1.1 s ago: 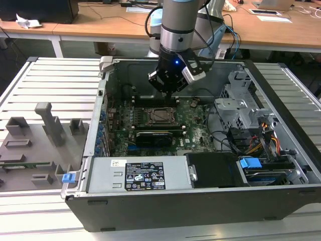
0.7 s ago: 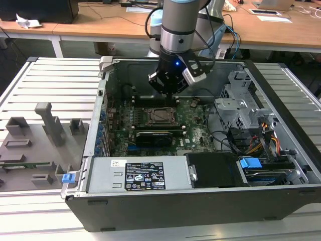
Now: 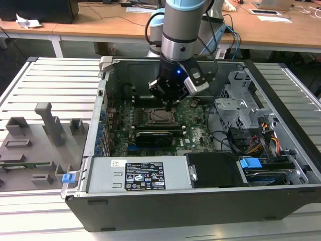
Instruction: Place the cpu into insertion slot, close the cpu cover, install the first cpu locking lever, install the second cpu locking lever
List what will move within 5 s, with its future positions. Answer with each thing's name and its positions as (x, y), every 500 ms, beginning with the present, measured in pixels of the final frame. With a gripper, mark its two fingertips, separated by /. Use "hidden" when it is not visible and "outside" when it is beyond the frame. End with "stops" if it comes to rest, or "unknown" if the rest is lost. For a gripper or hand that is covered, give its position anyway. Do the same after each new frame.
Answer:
gripper: (168, 111)/(168, 111) (168, 113)/(168, 113) (168, 116)/(168, 116) (169, 120)/(168, 120) (166, 121)/(165, 121) (160, 121)/(160, 121) (156, 121)/(156, 121) (155, 122)/(155, 122) (154, 123)/(154, 123) (152, 123)/(152, 123) (151, 124)/(151, 124)

